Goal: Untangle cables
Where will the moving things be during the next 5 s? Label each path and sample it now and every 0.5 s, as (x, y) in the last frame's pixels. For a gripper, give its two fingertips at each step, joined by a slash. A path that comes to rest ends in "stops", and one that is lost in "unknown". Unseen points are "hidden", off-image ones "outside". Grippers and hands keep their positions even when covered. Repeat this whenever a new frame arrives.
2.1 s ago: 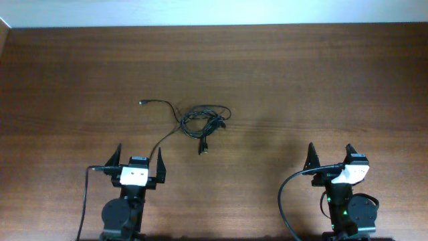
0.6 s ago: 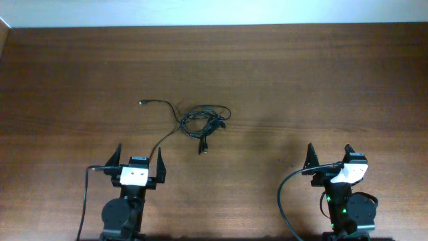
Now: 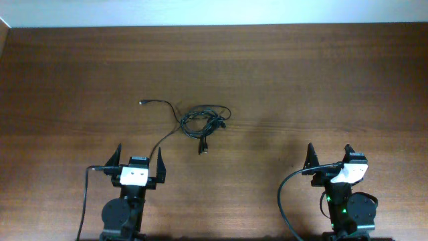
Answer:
robot's left gripper: (121, 145)/(158, 148) (121, 145)/(158, 148) (121, 145)/(158, 148) (121, 145)/(158, 148) (121, 145)/(158, 148) (121, 145)/(158, 148) (97, 137)/(146, 146) (108, 112)/(154, 122) (157, 125)/(157, 125) (157, 140)/(174, 139) (174, 118)/(184, 120)

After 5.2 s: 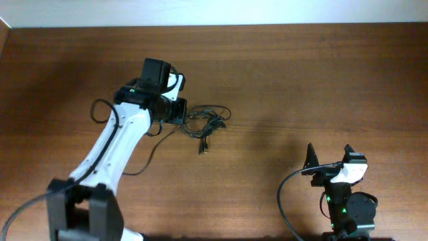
tangled black cables: (198, 124) (200, 123) (205, 124) (206, 124) (207, 125) (208, 125) (215, 129) (214, 131) stops
robot's left gripper: (174, 112)/(183, 113) (185, 123)/(187, 123) (188, 116)/(188, 116) (180, 115)/(195, 115) (188, 114)/(193, 115) (189, 119)/(189, 119) (204, 117)/(204, 117) (199, 115)/(215, 119) (181, 115)/(196, 115) (154, 116)/(174, 110) (158, 117)/(177, 111)
robot's right gripper: (311, 144)/(345, 146) (311, 144)/(345, 146) (311, 144)/(345, 146) (311, 144)/(345, 146) (311, 144)/(345, 146) (306, 146)/(340, 145) (281, 157)/(302, 149) (265, 139)/(269, 140) (223, 147)/(232, 148) (214, 122)/(226, 126) (207, 120)/(215, 122)

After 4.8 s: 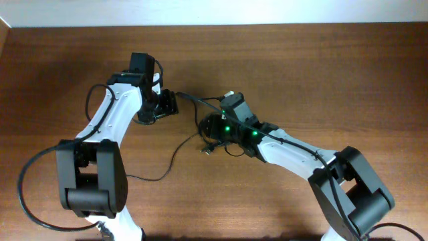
tangled black cables: (212, 133) (212, 132) (211, 133) (212, 133) (208, 135) (204, 136) (206, 136) (209, 136) (210, 134) (211, 131) (212, 131)
robot's left gripper: (158, 117)/(177, 111) (162, 115)/(181, 110) (171, 114)/(189, 110) (172, 114)/(190, 110) (173, 113)/(190, 110) (192, 110)/(203, 111) (198, 116)/(207, 119) (212, 127)/(219, 132) (206, 126)/(206, 126) stops
robot's right gripper: (203, 124)/(211, 126) (209, 123)/(216, 126) (209, 126)/(210, 126) (210, 130)/(217, 133) (209, 132)/(210, 132) (204, 138)/(204, 138) (225, 123)/(225, 123) (225, 123)/(225, 123) (236, 110)/(237, 115) (222, 139)/(229, 144) (234, 109)/(234, 109)

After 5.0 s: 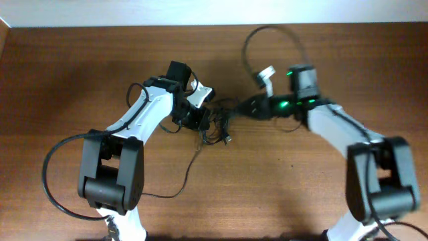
tangled black cables: (212, 131) (223, 130) (223, 131) (223, 131) (223, 131) (223, 131) (223, 130) (222, 130) (219, 132) (214, 132) (213, 133)
robot's left gripper: (208, 126)/(208, 127) (209, 127)/(210, 127) (208, 127)/(210, 127) (208, 127)/(210, 127) (208, 127)/(210, 127) (209, 126)/(210, 126) (208, 123)/(209, 123) (209, 125)/(210, 125) (206, 127)/(208, 128) (201, 127)/(205, 128) (186, 127)/(207, 133)
robot's right gripper: (234, 109)/(234, 109) (309, 121)/(312, 125) (313, 129)/(335, 148) (313, 129)/(335, 148) (313, 129)/(335, 148) (313, 129)/(335, 147) (272, 127)/(288, 141) (236, 125)/(242, 128) (229, 130)/(238, 133) (214, 129)/(223, 130) (209, 124)/(215, 124)

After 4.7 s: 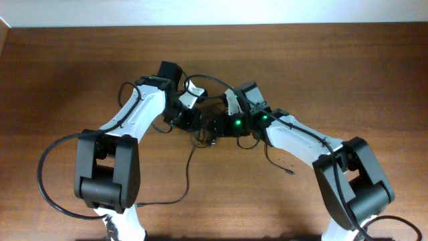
tangled black cables: (213, 133) (213, 133) (211, 132) (212, 130) (212, 130) (212, 130) (215, 127) (221, 121) (218, 118) (215, 117) (215, 117)
robot's left gripper: (198, 127)/(201, 128) (183, 130)/(208, 137) (193, 129)/(193, 129) (193, 127)/(193, 127) (194, 128)/(194, 128) (193, 128)/(193, 128) (193, 128)/(193, 128) (194, 128)/(194, 128) (192, 129)/(192, 129) (182, 128)/(182, 128) (182, 128)/(182, 128)
robot's right gripper: (207, 127)/(215, 128) (209, 124)/(215, 125) (202, 127)/(209, 128) (210, 111)/(216, 115) (207, 103)/(212, 107) (206, 102)/(211, 107) (200, 103)/(204, 106) (223, 96)/(223, 96) (330, 81)/(330, 81) (264, 109)/(264, 114) (210, 117)/(218, 121)

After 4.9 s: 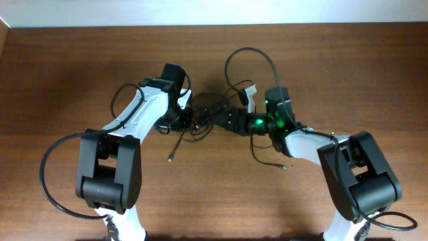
tangled black cables: (215, 117) (215, 116) (215, 116) (226, 116) (223, 117) (224, 117) (228, 116) (232, 114) stops
robot's left gripper: (182, 128)/(182, 128) (182, 128)/(182, 128) (182, 129)/(182, 129) (182, 129)/(182, 129) (168, 127)/(196, 130) (170, 121)/(198, 125) (187, 122)/(187, 122) (202, 117)/(202, 117) (203, 118)/(203, 118) (203, 118)/(203, 118) (199, 119)/(216, 122)
robot's right gripper: (213, 120)/(219, 123) (207, 106)/(216, 108) (220, 93)/(220, 93) (297, 78)/(297, 78) (307, 113)/(322, 130) (318, 117)/(339, 134) (318, 117)/(339, 134) (318, 117)/(339, 134) (309, 118)/(326, 136) (286, 141)/(286, 141) (241, 142)/(248, 143)

